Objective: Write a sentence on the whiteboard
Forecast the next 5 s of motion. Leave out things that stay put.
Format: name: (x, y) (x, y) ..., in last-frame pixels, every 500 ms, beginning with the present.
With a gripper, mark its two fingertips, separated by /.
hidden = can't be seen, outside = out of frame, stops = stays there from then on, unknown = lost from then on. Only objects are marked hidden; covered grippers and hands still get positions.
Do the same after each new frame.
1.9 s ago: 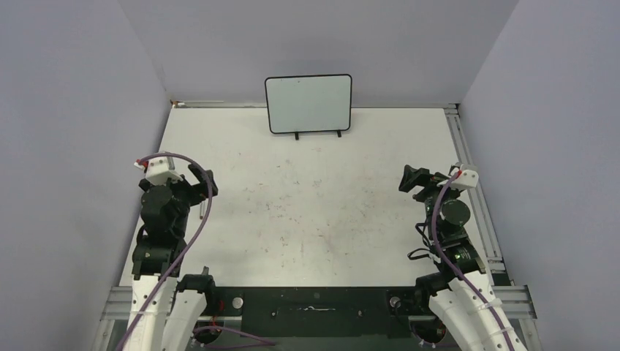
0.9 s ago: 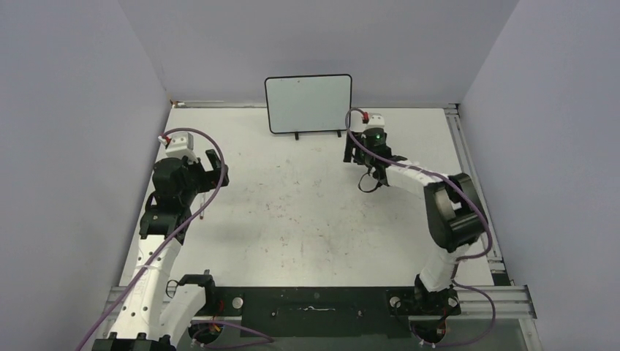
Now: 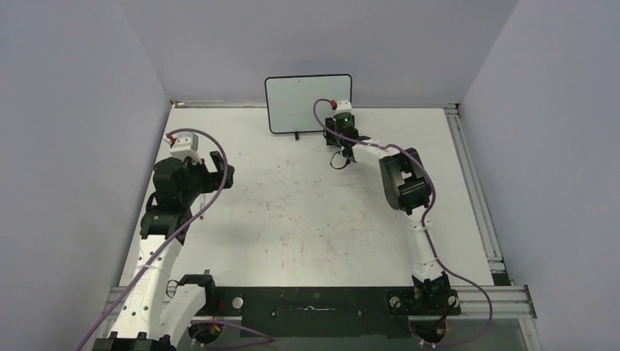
black-framed whiteboard: (309, 104) (310, 100) (315, 117) (318, 139) (320, 163) (324, 170) (324, 170) (324, 170) (329, 170) stops
robot's left gripper: (203, 170)/(232, 167) (205, 170)/(234, 167) (208, 168)/(236, 167) (211, 169)/(239, 168) (222, 171)/(249, 172) (245, 178)/(269, 179) (264, 175)/(285, 176) (275, 170)/(296, 175) (282, 171)/(303, 178) (263, 171)/(287, 176) (196, 195)/(223, 188)
robot's right gripper: (332, 136)/(344, 135) (335, 133)/(339, 132) (343, 147)/(348, 146) (345, 171)/(349, 170) (349, 196)/(354, 195) (344, 210)/(367, 206) (364, 193)/(392, 194) (380, 187)/(406, 191) (380, 188)/(406, 192) (381, 187)/(407, 191) (383, 185)/(408, 187)

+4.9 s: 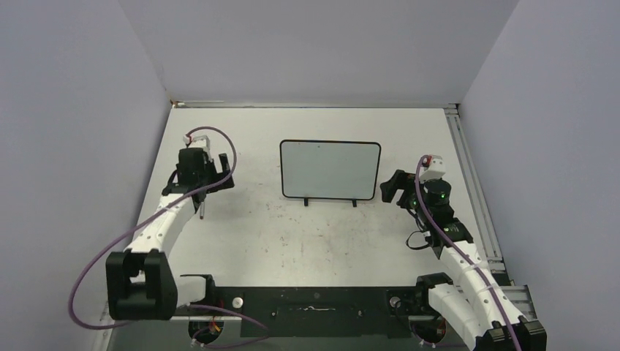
white marker pen: (202, 201) (202, 201) (210, 197) (210, 198) (236, 208) (264, 220) (286, 222) (292, 221) (308, 223) (327, 233) (330, 258)
red marker cap: hidden hidden hidden hidden hidden (263, 204) (275, 204) (279, 204) (294, 207) (311, 210) hidden
robot's left gripper: (202, 184)/(229, 178) (197, 204)/(218, 199) (210, 205)/(224, 202) (210, 200)/(215, 199) (220, 204)/(221, 203) (261, 218)/(262, 217) (287, 224)/(288, 223) (291, 220)/(292, 219) (272, 216)/(294, 213) (290, 220)/(304, 247) (306, 239)/(309, 269)
robot's right gripper: (382, 185)/(408, 188) (383, 184)/(409, 187) (383, 184)/(409, 187) (383, 184)/(409, 187) (379, 184)/(405, 185) (327, 207)/(347, 197) (292, 231)/(307, 222) (294, 231)/(298, 228) (321, 219)/(325, 218) (336, 245)/(338, 243) (340, 265)/(342, 262)

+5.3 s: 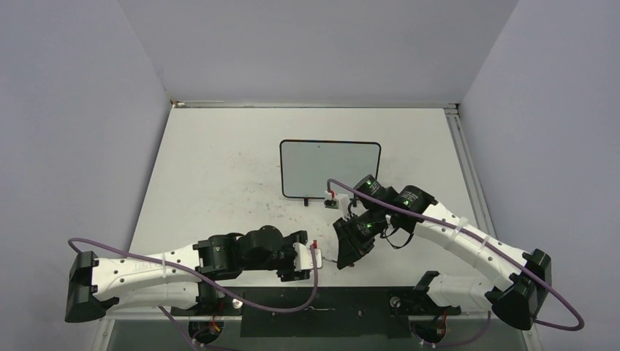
white marker pen: (331, 261) (333, 265) (328, 248) (325, 251) (325, 251) (325, 250) (338, 235) (354, 224) (356, 214) (355, 209) (354, 204)
robot's left gripper: (310, 249)/(311, 268) (313, 264)/(313, 267) (310, 252)/(311, 256) (312, 254)/(312, 258) (312, 254)/(312, 258) (312, 254)/(312, 258) (318, 238)/(319, 242) (301, 233)/(302, 237) (255, 202)/(258, 203) (243, 207)/(246, 207) (240, 212)/(251, 211)
robot's right gripper: (339, 267)/(341, 265) (337, 270)/(339, 267) (333, 264)/(346, 247) (325, 252)/(334, 241) (322, 252)/(326, 247) (323, 250)/(325, 248) (335, 234)/(337, 231) (358, 224)/(361, 220) (354, 214)/(358, 211) (349, 205)/(353, 203) (353, 202)/(357, 200)

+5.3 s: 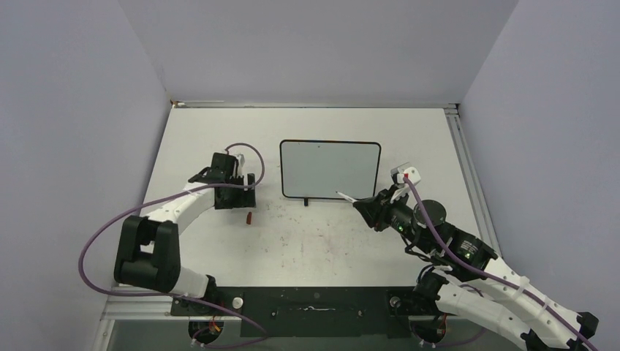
white marker pen: (354, 201) (341, 190) (315, 181) (309, 171) (307, 165) (308, 164) (307, 163) (304, 164) (301, 171) (307, 173) (309, 172)
robot's left gripper: (232, 206)/(254, 205) (254, 169)/(273, 175) (277, 156)/(285, 160) (282, 157)/(286, 159) stops
robot's right gripper: (354, 203)/(358, 201) (339, 191)/(343, 189) (312, 181)/(316, 179) (305, 169)/(309, 168) (305, 164)/(309, 163) (305, 162)/(310, 161) (305, 162)/(309, 161) (302, 163)/(306, 161) (299, 169)/(303, 168) (304, 172)/(308, 171) (307, 170)/(312, 168)

